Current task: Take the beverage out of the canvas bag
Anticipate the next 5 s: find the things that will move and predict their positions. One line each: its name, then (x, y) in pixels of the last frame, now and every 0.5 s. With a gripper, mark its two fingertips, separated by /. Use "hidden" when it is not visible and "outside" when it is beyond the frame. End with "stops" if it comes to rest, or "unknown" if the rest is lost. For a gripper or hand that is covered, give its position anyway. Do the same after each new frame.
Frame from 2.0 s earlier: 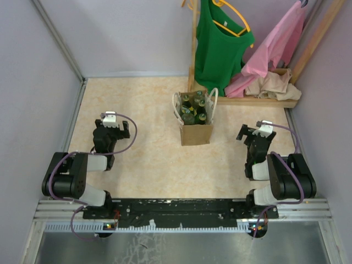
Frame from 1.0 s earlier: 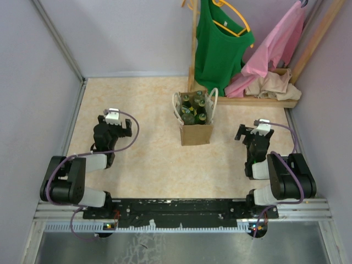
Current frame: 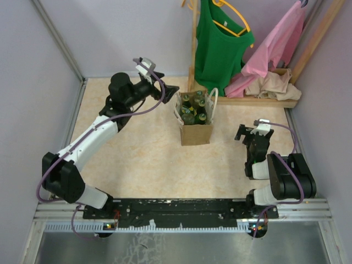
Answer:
robot's left gripper: (163, 75)/(177, 86) (185, 55)/(193, 68) (200, 65)/(205, 69) (198, 81)/(203, 85) (184, 90)/(191, 94) (184, 86)/(192, 91) (193, 99)/(200, 106) (186, 106)/(194, 112) (183, 107)/(191, 113) (184, 108)/(192, 113) (188, 110)/(191, 112)

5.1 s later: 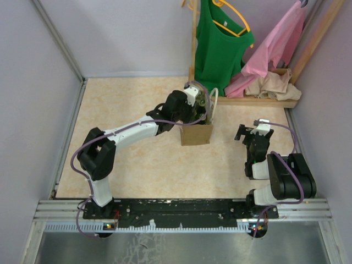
clear glass bottle: (188, 119) (188, 116) (186, 108) (173, 75) (138, 89) (145, 101) (147, 107) (148, 111) stops
robot's left gripper: (188, 110)/(192, 112) (187, 109)/(191, 112) (188, 91)/(192, 95) (171, 52)/(177, 56) (132, 70)/(138, 72) (142, 87)/(147, 88) (144, 95)/(149, 96) (145, 97)/(152, 99) (141, 84)/(151, 87) (162, 74)/(176, 84) (192, 93)/(202, 105)

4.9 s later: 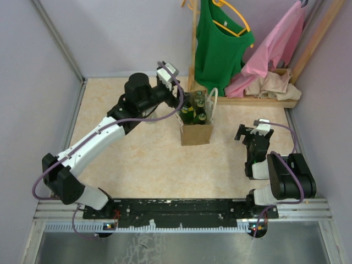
green glass bottle: (201, 123) hidden hidden hidden hidden hidden hidden hidden (193, 111) (160, 95) (129, 81)
robot's left gripper: (181, 83)/(192, 95) (201, 105)/(202, 107) (201, 110)/(206, 116) (202, 112)/(207, 119) (204, 114)/(208, 119) (205, 115)/(209, 119) (206, 114)/(209, 118) (209, 106)/(212, 111) (207, 93)/(211, 98) (193, 72)/(197, 77) (135, 54)/(141, 56)

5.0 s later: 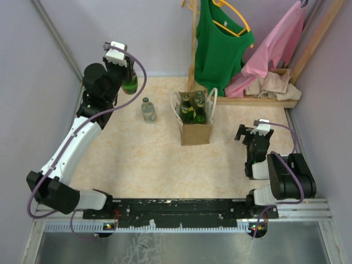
green glass bottle: (129, 81) (124, 99) (121, 113) (124, 112) (126, 111) stops
robot's left gripper: (128, 56)/(134, 58) (120, 87)/(126, 88) (114, 96)/(119, 96) (117, 97)/(123, 97) (120, 96)/(126, 96) (119, 93)/(127, 93) (113, 84)/(125, 84) (156, 72)/(167, 79) (199, 94)/(205, 102) (206, 97)/(211, 105) (204, 98)/(210, 105)

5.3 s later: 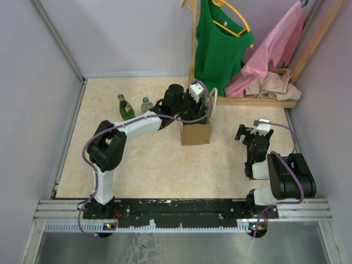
green glass bottle: (200, 114) (200, 114) (200, 114) (201, 111) (191, 94) (162, 86) (145, 107) (145, 121) (148, 126) (150, 128) (151, 128)
robot's left gripper: (203, 101)/(208, 108) (203, 103)/(207, 108) (203, 103)/(207, 107) (205, 95)/(208, 99) (199, 73)/(203, 78) (157, 62)/(164, 66) (141, 95)/(147, 98) (144, 109)/(150, 111) (143, 110)/(148, 111) (148, 112)/(153, 113) (147, 106)/(158, 109)

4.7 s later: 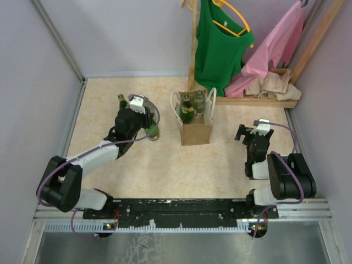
green glass bottle: (186, 110) (186, 110) (186, 110) (186, 110) (186, 110) (187, 110) (187, 111) (187, 111) (188, 109) (189, 105) (190, 103)
robot's left gripper: (149, 112)/(154, 113) (146, 105)/(157, 108) (154, 70)/(168, 77) (197, 85)/(205, 95) (194, 85)/(204, 93) (188, 88)/(198, 95) (187, 95)/(197, 101) (191, 98)/(196, 101) (192, 97)/(196, 100) (194, 98)/(197, 101) (191, 79)/(196, 83)

